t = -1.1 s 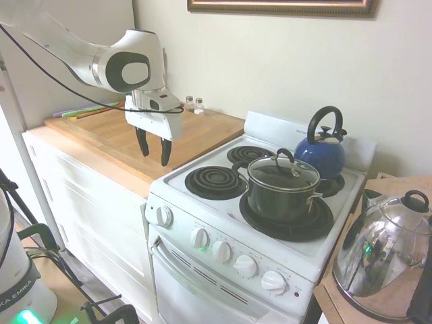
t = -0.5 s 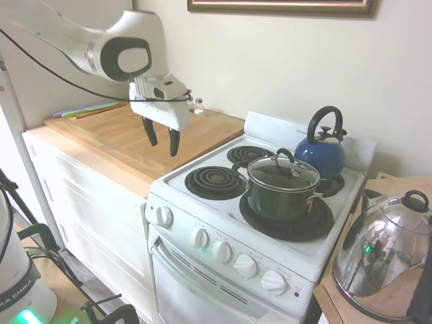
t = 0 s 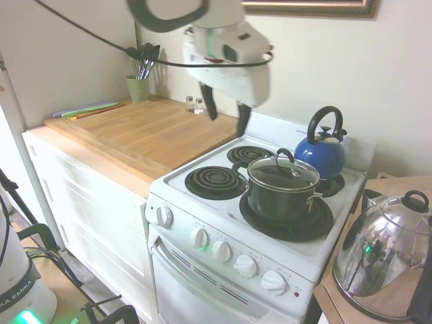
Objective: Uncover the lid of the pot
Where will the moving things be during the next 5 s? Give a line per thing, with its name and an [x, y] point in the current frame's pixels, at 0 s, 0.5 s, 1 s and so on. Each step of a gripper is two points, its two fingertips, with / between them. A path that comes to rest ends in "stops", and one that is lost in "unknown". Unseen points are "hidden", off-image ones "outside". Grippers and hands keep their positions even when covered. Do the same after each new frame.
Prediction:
glass pot lid with black handle: [283, 171] [283, 171] [283, 171] [284, 171] [284, 171] [286, 171] [286, 160] [280, 140] [183, 110] [140, 116] [139, 112]
gripper: [244, 133]/[219, 118] [295, 129]/[260, 119] [310, 150]/[276, 141] [311, 155]/[277, 151] [302, 155]/[281, 153] [294, 158]/[289, 157] [292, 157]/[291, 156] [282, 121]/[281, 121] [174, 93]/[174, 93] [140, 105]/[140, 105] [137, 103]/[137, 103]

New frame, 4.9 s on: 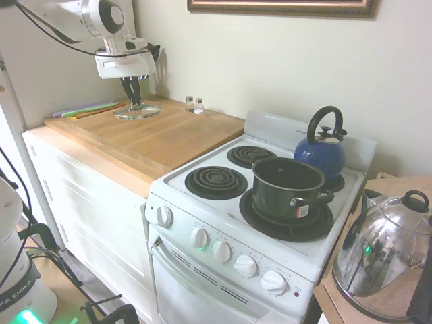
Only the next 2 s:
glass pot lid with black handle: [137, 111] [143, 115] [154, 121] stops
gripper: [137, 101]/[137, 101] [142, 105]/[142, 105] [153, 112]/[153, 112] stops

